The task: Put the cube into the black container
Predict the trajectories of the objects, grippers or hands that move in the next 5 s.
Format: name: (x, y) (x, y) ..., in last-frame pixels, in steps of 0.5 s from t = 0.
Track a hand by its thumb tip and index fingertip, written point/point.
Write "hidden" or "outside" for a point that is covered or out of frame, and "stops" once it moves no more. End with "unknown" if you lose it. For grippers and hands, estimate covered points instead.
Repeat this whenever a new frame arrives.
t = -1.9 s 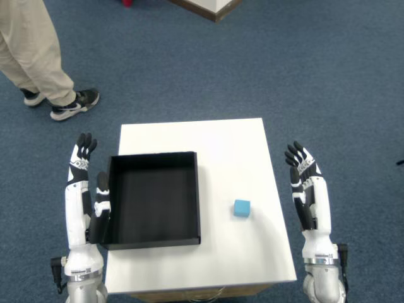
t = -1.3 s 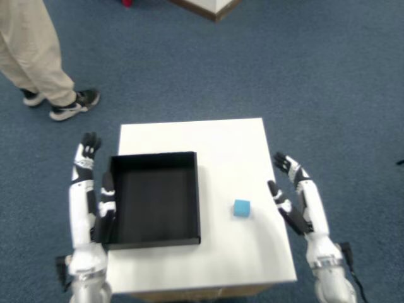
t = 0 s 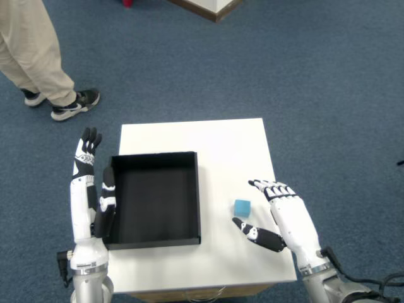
left robot hand: (109, 169)/(87, 129) (109, 167)/(88, 128) (110, 168)/(88, 126) (110, 168)/(87, 125) (110, 164)/(87, 122) (119, 160)/(96, 117) (131, 160)/(110, 114) (131, 161)/(111, 114) (131, 156)/(110, 105) (133, 155)/(112, 105) (134, 153)/(114, 104)
right robot hand: (234, 220)/(250, 182) (239, 221)/(254, 185) (240, 215)/(256, 181) (238, 210)/(254, 179) (235, 218)/(251, 188) (236, 223)/(251, 194) (238, 222)/(254, 193) (240, 218)/(256, 190) (239, 218)/(255, 189) (239, 221)/(254, 192) (239, 224)/(253, 195)

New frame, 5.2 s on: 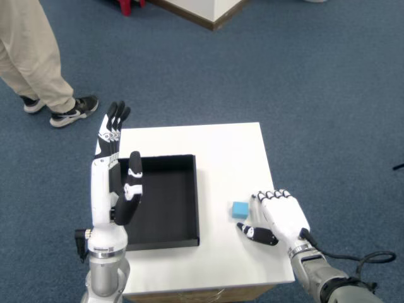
blue cube: (240, 210) (240, 210) (239, 210) (239, 211) (236, 213) (233, 215) (232, 215) (231, 215) (227, 217) (224, 219) (211, 211)
left robot hand: (135, 153)/(114, 104) (137, 153)/(115, 104) (138, 154)/(116, 105) (138, 154)/(116, 106) (137, 155)/(115, 107) (139, 154)/(117, 107) (144, 153)/(122, 106) (142, 153)/(121, 106) (138, 154)/(116, 107) (133, 155)/(111, 108) (128, 155)/(105, 109)
right robot hand: (239, 225)/(253, 196) (238, 225)/(252, 198) (237, 226)/(250, 199) (235, 226)/(246, 203) (234, 226)/(243, 206) (231, 225)/(242, 208) (230, 224)/(240, 208) (228, 225)/(239, 208) (225, 227)/(235, 210) (222, 229)/(232, 211) (209, 221)/(219, 202)

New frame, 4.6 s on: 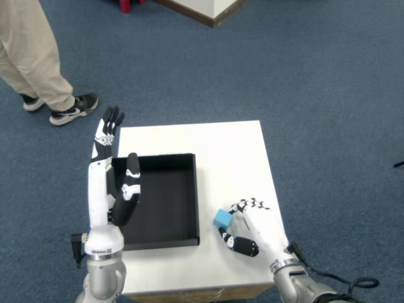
blue cube: (223, 219) (208, 209) (194, 199) (179, 189) (166, 181) (152, 173) (148, 171) (153, 173) (157, 174) (160, 173) (152, 177)
left robot hand: (133, 155)/(110, 109) (126, 155)/(104, 109) (120, 155)/(98, 109) (114, 155)/(92, 109) (113, 159)/(89, 111) (111, 163)/(87, 114) (114, 164)/(89, 113) (116, 167)/(91, 115) (118, 169)/(93, 115) stops
right robot hand: (221, 229)/(231, 211) (206, 219)/(216, 199) (192, 210)/(202, 187) (177, 200)/(187, 175) (165, 193)/(172, 168) (153, 185)/(157, 161) (150, 183)/(153, 158) (155, 185)/(157, 161) (159, 185)/(161, 161) (162, 184)/(164, 161) (159, 184)/(165, 159)

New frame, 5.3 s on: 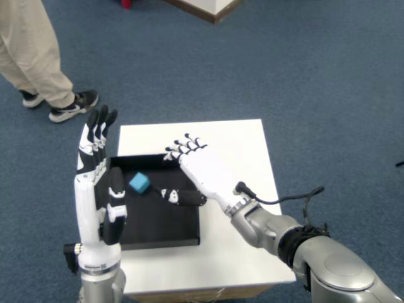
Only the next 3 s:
left robot hand: (116, 169)/(95, 112) (107, 163)/(85, 110) (99, 158)/(76, 109) (92, 154)/(69, 108) (90, 153)/(68, 111) (91, 156)/(70, 115) (92, 159)/(73, 119)
right robot hand: (152, 187)/(165, 159) (176, 179)/(187, 151) (199, 170)/(208, 143) (227, 162)/(234, 134) (274, 155)/(276, 119) (279, 156)/(282, 122) (285, 157)/(287, 124)

